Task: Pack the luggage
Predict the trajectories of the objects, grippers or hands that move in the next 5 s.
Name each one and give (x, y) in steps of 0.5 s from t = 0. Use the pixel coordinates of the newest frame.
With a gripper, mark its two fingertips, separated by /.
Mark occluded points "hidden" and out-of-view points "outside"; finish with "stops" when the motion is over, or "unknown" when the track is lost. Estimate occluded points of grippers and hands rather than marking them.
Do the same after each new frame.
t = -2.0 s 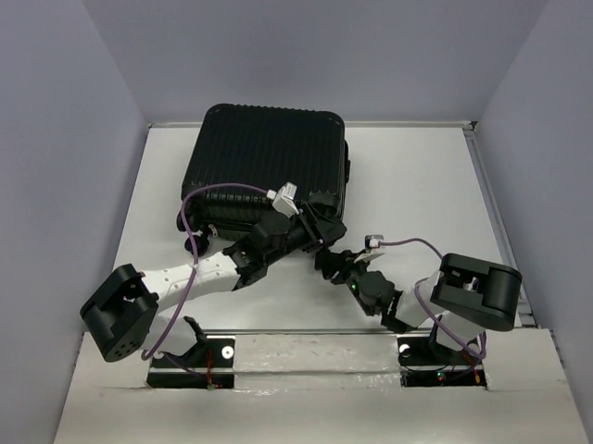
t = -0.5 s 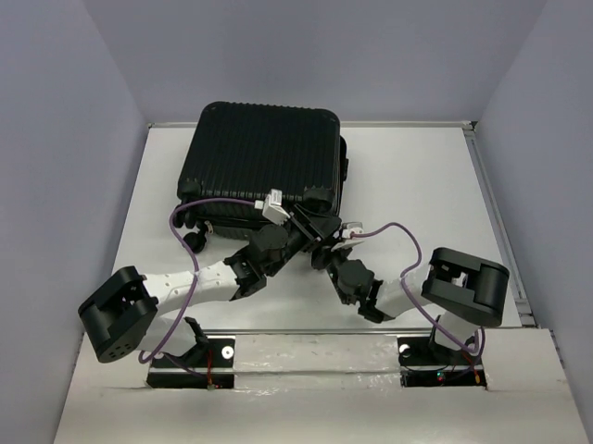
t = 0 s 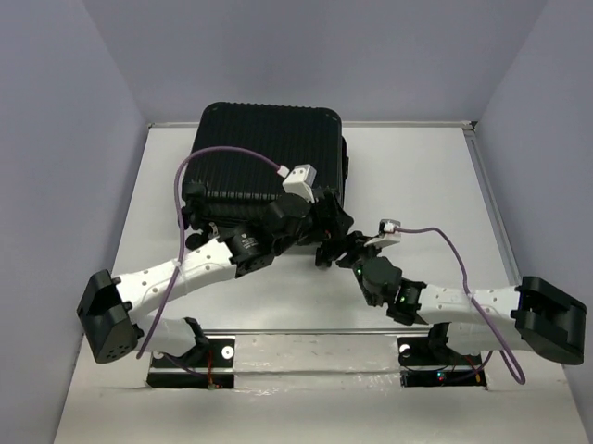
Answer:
black ribbed hard-shell suitcase: (265, 175) (265, 175) (265, 175) (266, 174) (270, 173) (279, 185) (287, 182) (291, 183) stops
robot's left gripper: (322, 220)/(352, 220) (192, 144)/(212, 135) (151, 157)/(159, 146) (174, 178)/(182, 167) (195, 217)/(204, 206) (228, 260)/(239, 251) (240, 256)/(251, 248) (240, 246)/(252, 238) (240, 227)/(246, 224) (262, 255)/(281, 258) (286, 264)/(305, 269)
robot's right gripper: (329, 231)/(341, 233) (351, 239)/(351, 239) (361, 177)/(361, 177) (348, 173)/(349, 173) (340, 156)/(343, 157) (328, 133)/(341, 135) (331, 112)/(353, 119) (352, 113)/(357, 114) (322, 232)/(323, 232) (306, 259)/(315, 250) (302, 256)/(308, 250)

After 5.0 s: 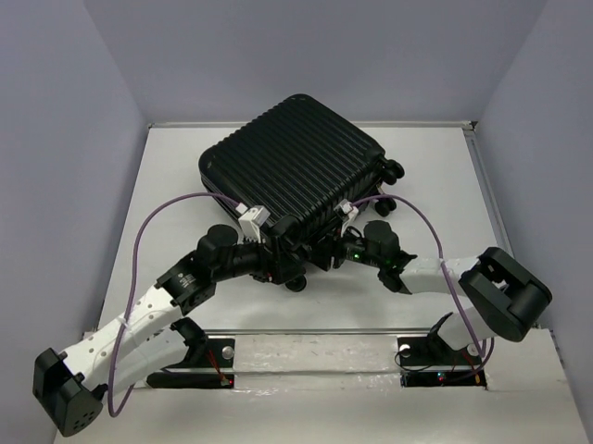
robot's left gripper: (285, 264)/(304, 269) (294, 255)/(311, 258) (307, 252)/(322, 251) (316, 250)/(336, 249) (330, 240)/(357, 242) (234, 133)/(259, 121) (195, 150)/(211, 130) (227, 153)/(245, 137) (213, 172)/(229, 152) (218, 188)/(236, 170) (207, 169)/(232, 155)
robot's right gripper: (302, 256)/(308, 249) (304, 253)/(305, 253) (299, 266)/(300, 265) (290, 263)/(290, 263) (288, 267)/(288, 267) (298, 287)/(299, 287) (355, 239)/(355, 239) (361, 213)/(361, 213) (355, 191)/(358, 191) (348, 173)/(366, 175) (357, 159)/(374, 159)

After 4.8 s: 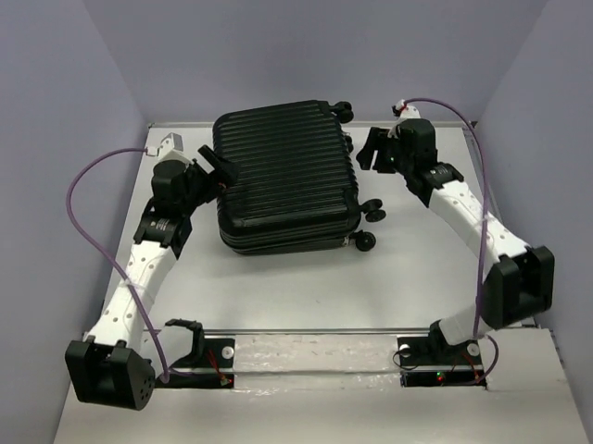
black ribbed hard-shell suitcase: (286, 178) (286, 178) (286, 178) (286, 178) (287, 176) (289, 175) (300, 176) (309, 183) (314, 186) stops
robot's left gripper: (216, 181)/(239, 166) (199, 191)/(226, 180) (205, 220)/(233, 217) (217, 233)/(243, 228) (221, 225)/(247, 221) (223, 222)/(248, 217) (236, 223)/(260, 219) (243, 226)/(265, 220) (239, 179)/(265, 173) (218, 128)/(242, 116) (241, 100)/(262, 94)
robot's right gripper: (357, 156)/(376, 157) (323, 218)/(332, 213) (337, 252)/(344, 249) (338, 242)/(352, 238) (340, 238)/(347, 235) (331, 241)/(331, 241) (265, 255)/(265, 255) (257, 265)/(258, 265) (297, 284)/(317, 273) (349, 263)/(349, 263) (368, 258)/(368, 258)

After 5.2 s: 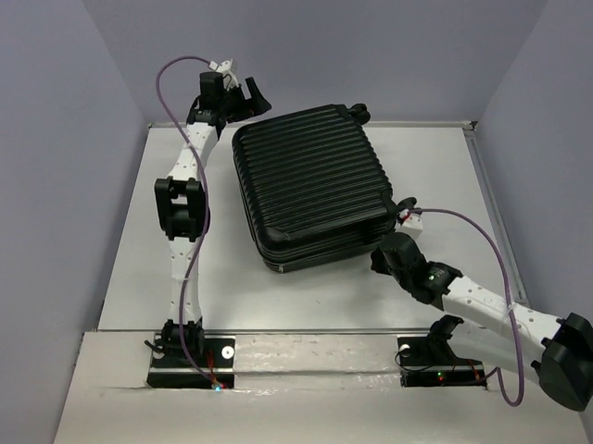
black ribbed hard-shell suitcase: (315, 187) (309, 182) (294, 181) (285, 184) (283, 185) (281, 182) (280, 180) (280, 179) (283, 175) (284, 172) (287, 170)
robot's left gripper: (249, 112)/(270, 105) (262, 113)/(281, 107) (229, 134)/(250, 124) (196, 131)/(221, 115) (263, 218)/(289, 219) (309, 272)/(333, 284) (297, 248)/(325, 254) (290, 239)/(319, 243) (294, 233)/(324, 237) (291, 228)/(322, 231) (297, 226)/(327, 228)
robot's right gripper: (373, 253)/(373, 253) (376, 237)/(376, 237) (361, 205)/(362, 205) (359, 201)/(367, 201) (347, 245)/(352, 243) (334, 254)/(340, 248) (330, 250)/(333, 247) (328, 251)/(328, 251) (317, 260)/(317, 260) (305, 253)/(305, 253) (290, 244)/(290, 244)

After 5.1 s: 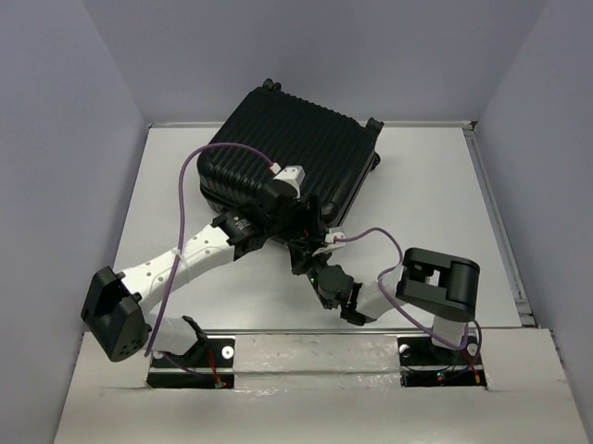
black ribbed hard-shell suitcase: (288, 169) (289, 169) (292, 170) (292, 170) (294, 172) (299, 181) (293, 185) stops
robot's left gripper: (297, 225)/(326, 227) (320, 185)/(349, 186) (204, 125)/(230, 110) (179, 158)/(196, 137) (206, 169)/(223, 150) (211, 213)/(225, 192) (201, 226)/(223, 207) (183, 200)/(207, 183) (225, 218)/(248, 215) (234, 229)/(256, 230) (238, 231)/(261, 233)
robot's right gripper: (286, 242)/(286, 242) (301, 260)/(302, 260) (327, 256)/(327, 256) (378, 204)/(378, 204) (364, 187)/(364, 187) (365, 177)/(365, 177) (359, 152)/(381, 156) (354, 131)/(365, 131) (355, 231)/(359, 229) (353, 235)/(363, 233) (351, 228)/(358, 225)

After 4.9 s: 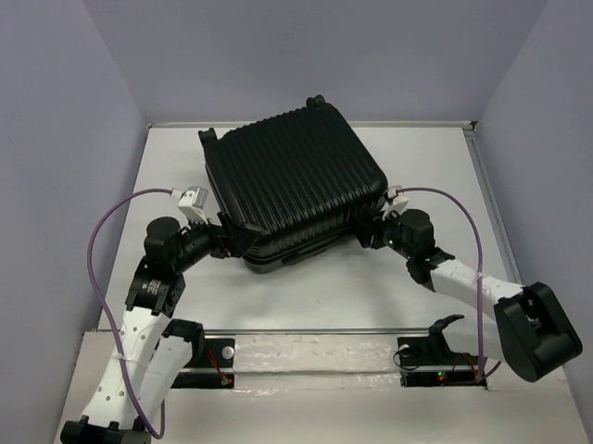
black ribbed hard-shell suitcase: (293, 185) (293, 183) (306, 183) (314, 182) (322, 190) (328, 197) (329, 197) (327, 198) (292, 186) (292, 185) (314, 194)
robot's left gripper: (237, 231)/(260, 233) (241, 232)/(263, 234) (253, 231)/(274, 231) (260, 227)/(283, 226) (244, 174)/(269, 164) (226, 164)/(245, 148) (240, 157)/(255, 139) (245, 152)/(250, 144) (195, 188)/(201, 176) (183, 200)/(189, 187) (238, 209)/(244, 199)
robot's right gripper: (351, 228)/(361, 225) (357, 223)/(357, 223) (337, 244)/(337, 244) (263, 266)/(263, 266) (288, 285)/(288, 285) (296, 294)/(296, 294) (297, 294)/(297, 294) (299, 293)/(299, 293) (321, 267)/(321, 267) (316, 252)/(316, 252) (321, 271)/(321, 271)

